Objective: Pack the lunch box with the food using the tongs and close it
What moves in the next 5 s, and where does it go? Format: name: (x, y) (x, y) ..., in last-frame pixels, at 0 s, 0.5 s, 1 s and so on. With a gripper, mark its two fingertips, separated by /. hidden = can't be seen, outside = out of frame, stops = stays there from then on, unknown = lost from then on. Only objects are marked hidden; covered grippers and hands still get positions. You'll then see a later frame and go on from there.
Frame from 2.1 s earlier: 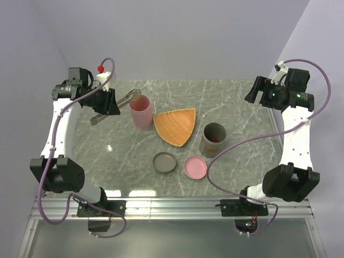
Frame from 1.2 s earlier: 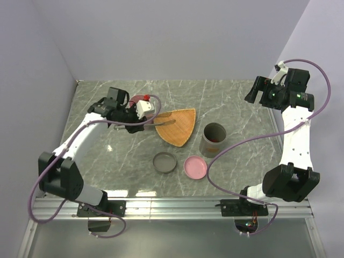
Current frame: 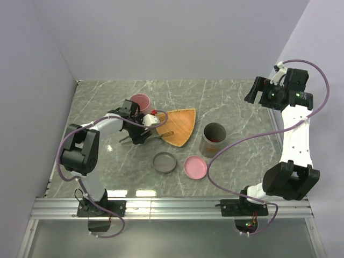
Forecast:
pink round lid: (195, 167) (195, 167) (195, 167) (195, 167) (195, 167) (195, 167) (195, 167) (195, 167) (194, 167) (180, 136) (181, 120)
robot's left gripper: (140, 132)/(144, 142) (139, 129)/(144, 143) (138, 112)/(145, 129) (165, 135)/(162, 155) (158, 125)/(163, 144) (142, 111)/(152, 123) (141, 110)/(152, 120) (140, 109)/(152, 119) (137, 109)/(150, 117) (139, 109)/(150, 117) (142, 106)/(148, 122)
robot's right gripper: (246, 99)/(263, 104) (246, 99)/(263, 104) (245, 101)/(262, 104) (240, 107)/(257, 106) (219, 148)/(230, 131) (206, 182)/(206, 167) (194, 181)/(194, 170) (189, 182)/(189, 176) (188, 180)/(188, 179) (179, 152)/(179, 152) (184, 132)/(184, 132)

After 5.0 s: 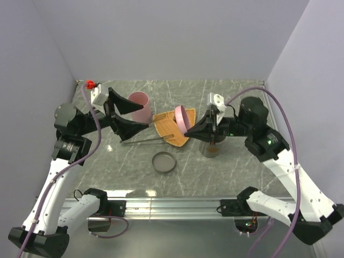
pink round lid: (182, 119) (175, 106) (169, 106) (168, 107) (168, 108) (167, 106) (159, 100) (145, 87) (135, 99) (134, 100) (133, 102)
robot's left gripper: (142, 106)/(148, 123) (149, 102)/(147, 114) (158, 100)/(157, 106) (162, 101)/(161, 107) (163, 102)/(163, 103) (162, 101)/(162, 102) (154, 93)/(155, 93) (142, 81)/(145, 82) (135, 94)/(137, 95) (138, 94)/(140, 95) (140, 95)/(143, 97)
robot's right gripper: (184, 132)/(184, 132) (178, 118)/(178, 118) (172, 117)/(172, 117) (170, 119)/(170, 119) (168, 120)/(168, 120) (168, 117)/(168, 115) (175, 109)/(180, 97) (184, 101)/(196, 91) (186, 105)/(196, 94) (185, 107)/(196, 96) (185, 109)/(195, 98)

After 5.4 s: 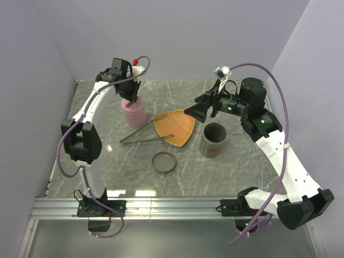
pink cylindrical container: (134, 113) (115, 118) (102, 130) (101, 138) (100, 140) (99, 146) stops
pink round lid: (132, 104) (112, 109) (98, 121) (97, 130) (97, 132) (94, 138) stops
robot's left gripper: (133, 100)/(135, 101) (113, 104)/(116, 105) (98, 117)/(100, 119) (99, 127)/(100, 128) (98, 126)/(103, 130) (93, 133)/(100, 137) (87, 132)/(97, 136) (88, 136)/(98, 140) (91, 133)/(100, 137) (86, 124)/(98, 129) (80, 123)/(90, 125)

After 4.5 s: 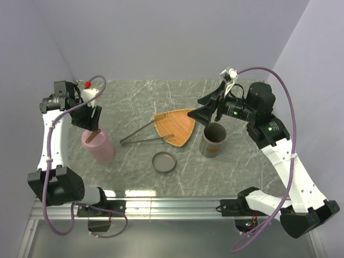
grey round lid: (164, 162) (164, 162) (164, 162) (164, 162) (164, 162) (164, 162) (169, 152) (174, 141) (175, 128) (176, 118) (176, 114)
robot's left gripper: (86, 124)/(98, 129) (80, 123)/(90, 125) (127, 121)/(132, 132) (158, 163)/(155, 175) (159, 163)/(153, 172) (156, 166)/(154, 169) (161, 173)/(161, 173) (176, 150)/(176, 150) (170, 137)/(170, 137) (173, 123)/(173, 123) (173, 119)/(173, 119)
robot's right gripper: (188, 112)/(198, 100) (189, 114)/(198, 101) (198, 115)/(210, 107) (216, 111)/(230, 107) (216, 115)/(228, 111) (215, 114)/(228, 111) (216, 113)/(228, 109) (219, 109)/(233, 101) (208, 123)/(215, 112) (194, 112)/(197, 105) (185, 115)/(187, 107)

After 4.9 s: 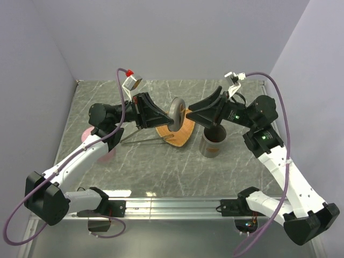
grey round lid: (176, 114) (176, 111) (176, 109) (176, 107) (178, 108) (193, 110) (208, 118) (216, 128) (215, 133) stops
robot's left gripper: (173, 120)/(173, 120) (174, 117)/(174, 117) (175, 113)/(175, 113) (175, 113)/(175, 113) (177, 110)/(174, 113) (171, 105)/(173, 110) (152, 98)/(165, 107) (146, 102)/(161, 112) stops
robot's right gripper: (186, 114)/(188, 106) (181, 113)/(185, 104) (178, 108)/(182, 102) (179, 104)/(181, 102) (180, 103)/(182, 100) (194, 104)/(196, 103) (214, 114)/(218, 112) (214, 122)/(217, 121) (212, 126)/(215, 124) stops

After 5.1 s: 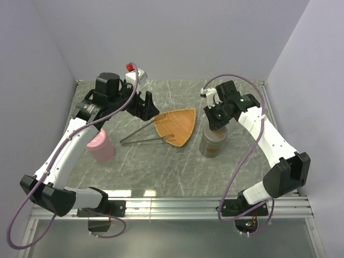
robot's right gripper: (211, 128)/(213, 126) (212, 128)/(215, 126) (210, 128)/(212, 126) (210, 128)/(213, 126) (209, 130)/(216, 126) (214, 130)/(223, 124) (212, 132)/(221, 127) (210, 132)/(219, 127) (213, 137)/(223, 130) stops

